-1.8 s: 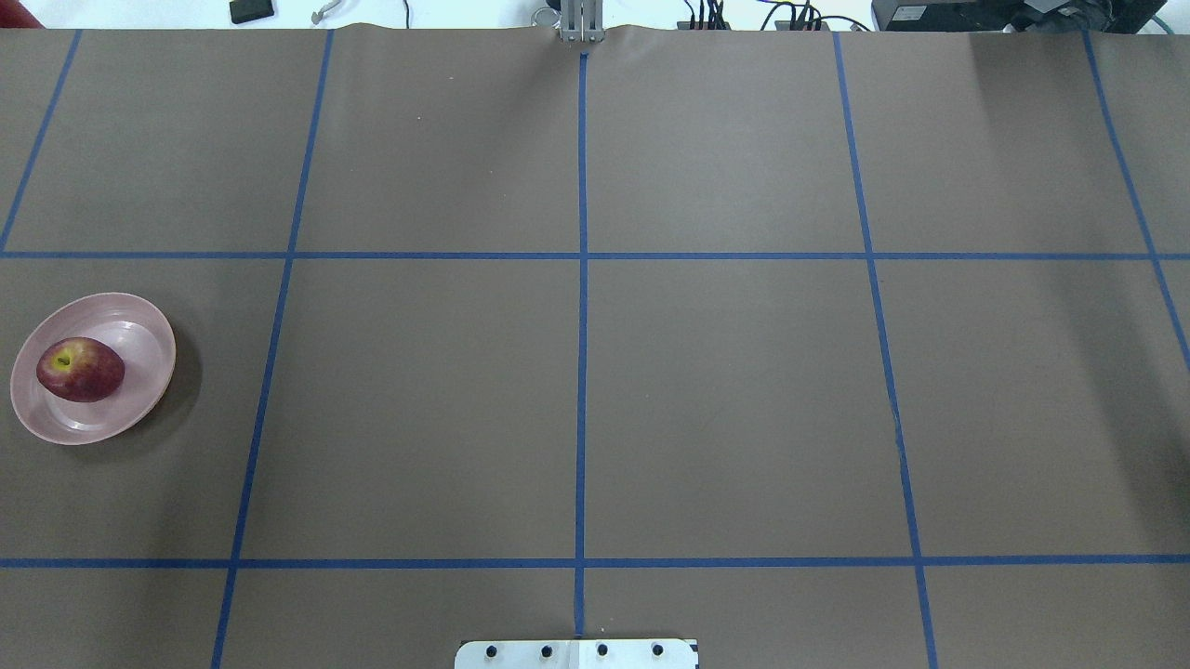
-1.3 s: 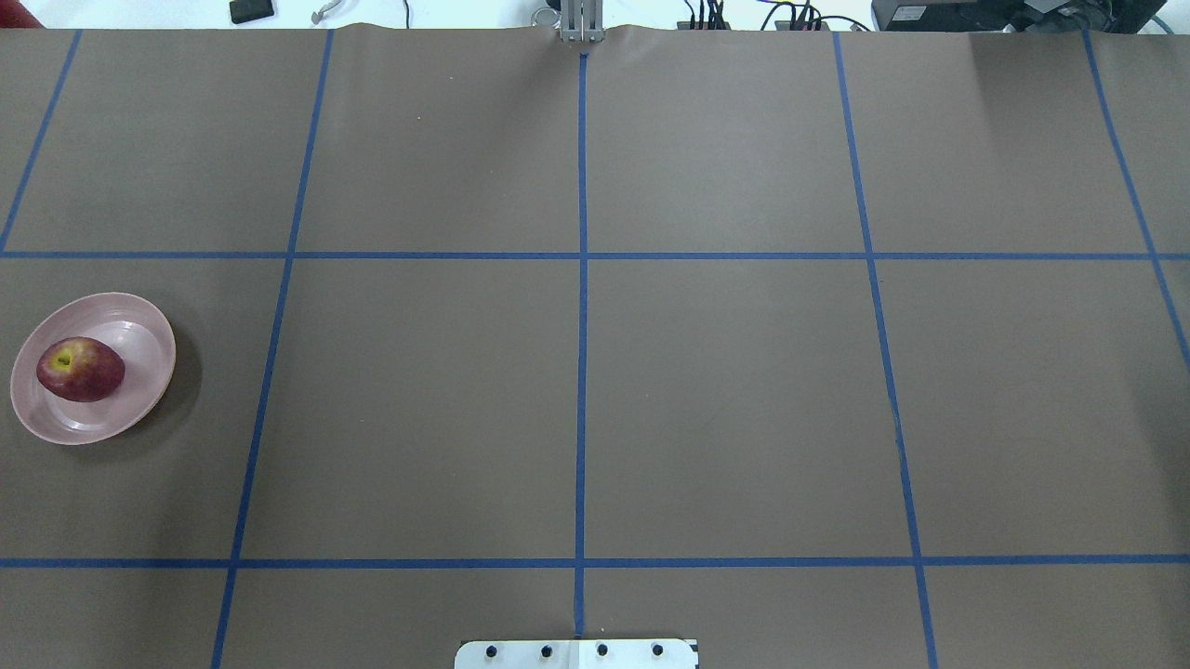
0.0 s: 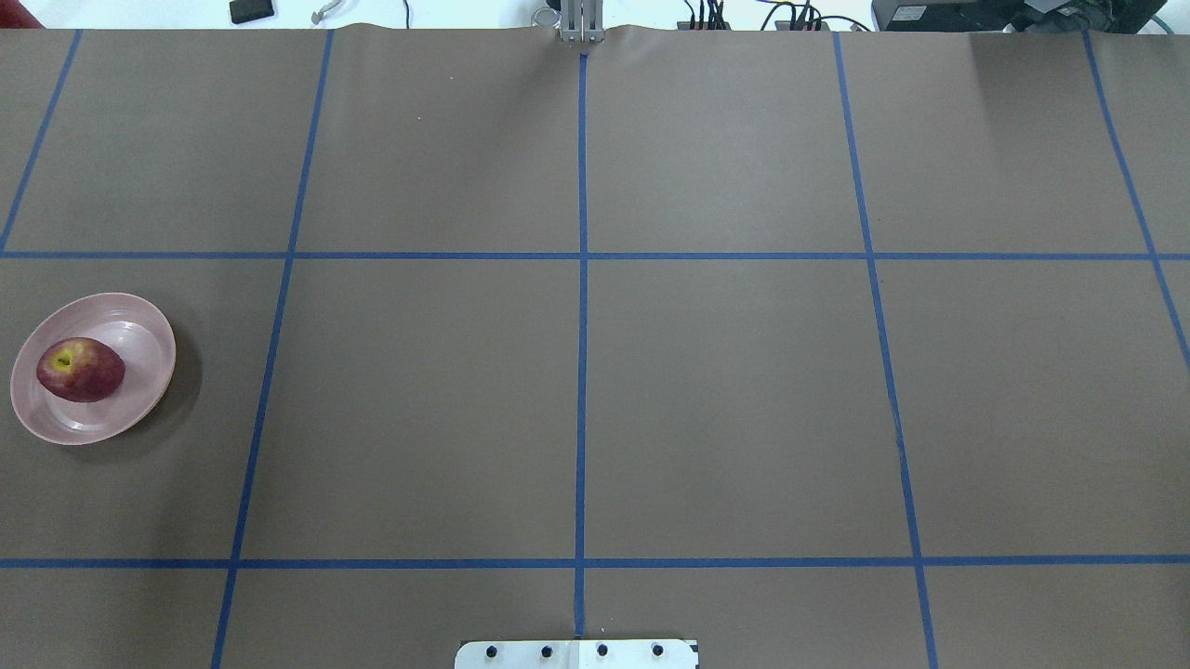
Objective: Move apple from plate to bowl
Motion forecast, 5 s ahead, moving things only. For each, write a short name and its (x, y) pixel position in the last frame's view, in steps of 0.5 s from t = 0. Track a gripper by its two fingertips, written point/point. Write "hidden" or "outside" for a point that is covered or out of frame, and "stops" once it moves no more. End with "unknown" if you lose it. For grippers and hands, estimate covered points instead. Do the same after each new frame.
small pink bowl: hidden hidden hidden (1093, 261) (900, 233) (723, 225) (600, 278) (575, 293) stops
robot's right gripper: outside outside outside (1166, 241)/(1169, 242) (915, 214)/(918, 215) (707, 271)/(709, 272) (631, 311)/(633, 312) (618, 322)/(620, 323) (605, 316)/(629, 330) (615, 242)/(678, 275) (765, 156)/(836, 175)

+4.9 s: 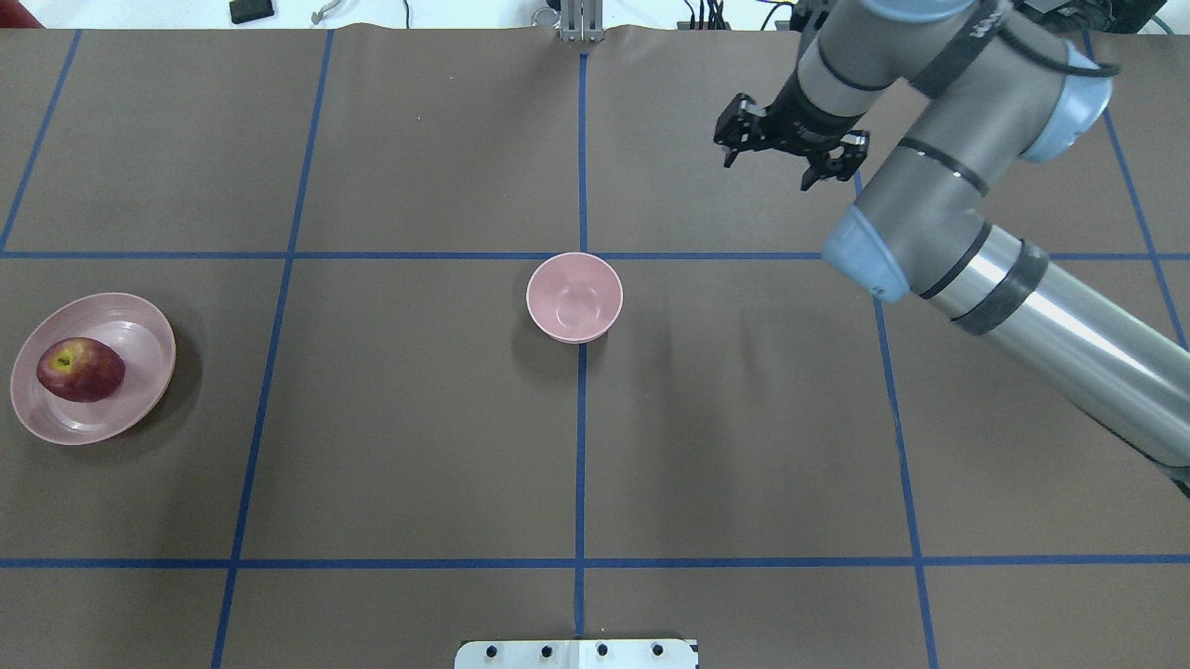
red apple: (80, 368) (80, 368) (80, 368) (80, 368) (80, 368) (80, 368) (100, 353) (120, 337) (165, 321) (335, 307) (490, 293)
robot's left gripper: outside outside outside (3, 297)/(63, 317) (38, 342)/(97, 362) (44, 359)/(102, 379) (62, 363)/(116, 383) (81, 358)/(127, 376) (140, 316)/(192, 326) (312, 304)/(372, 303) (476, 299)/(538, 290)
robot's right gripper: (728, 169)/(798, 191) (934, 138)/(1006, 142) outside outside outside outside outside outside outside stops

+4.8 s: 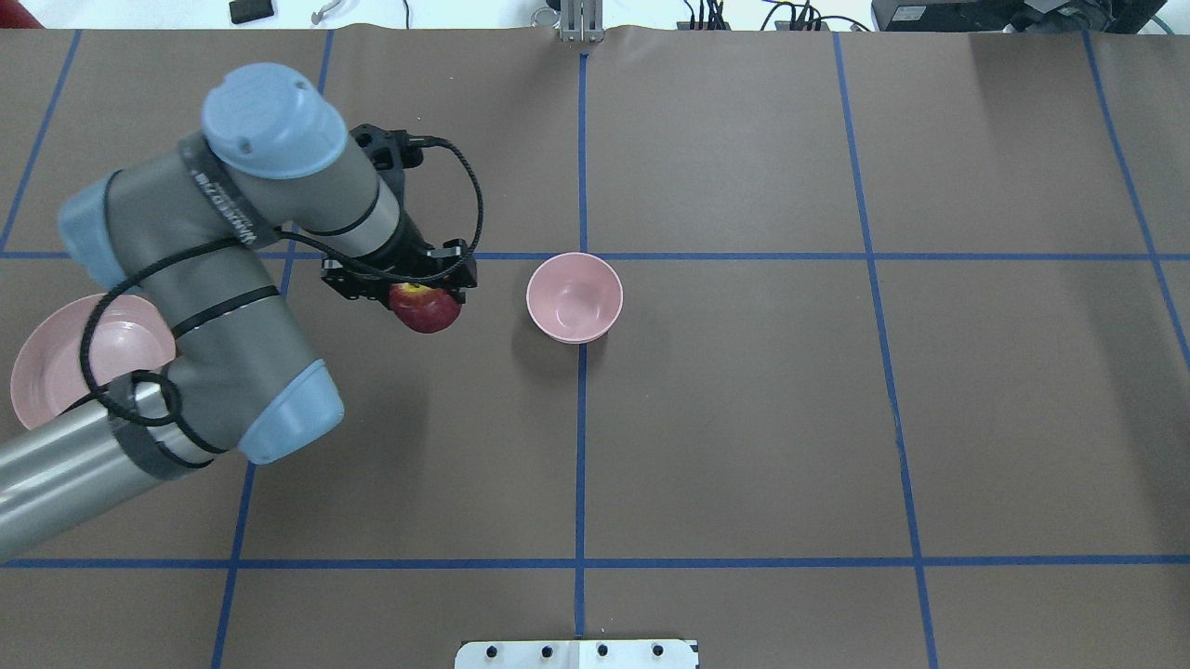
red apple: (424, 299) (546, 288) (575, 288) (576, 294) stops
robot's left gripper: (401, 303)/(463, 298) (525, 296)/(585, 286) (552, 298)/(609, 287) (546, 302)/(612, 291) (539, 298)/(607, 288) (409, 281)/(483, 282) (149, 216)/(221, 235) outside outside outside outside

